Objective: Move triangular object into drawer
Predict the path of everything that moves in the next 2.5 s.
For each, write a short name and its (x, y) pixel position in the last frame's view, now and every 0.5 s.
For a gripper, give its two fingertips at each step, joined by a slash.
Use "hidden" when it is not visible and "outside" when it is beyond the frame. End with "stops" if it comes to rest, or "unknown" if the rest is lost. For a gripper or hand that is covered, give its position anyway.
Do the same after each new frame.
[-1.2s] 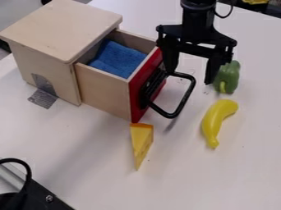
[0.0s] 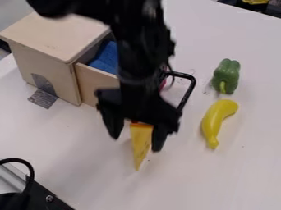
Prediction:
yellow cheese wedge: (141, 143) (141, 143) (141, 137) (139, 119) (130, 87) (121, 56)
black robot gripper: (115, 139)/(155, 151) (119, 158)/(154, 168) (126, 151)/(152, 159) (127, 132)/(145, 138) (117, 99)/(135, 102) (108, 65)/(124, 67)

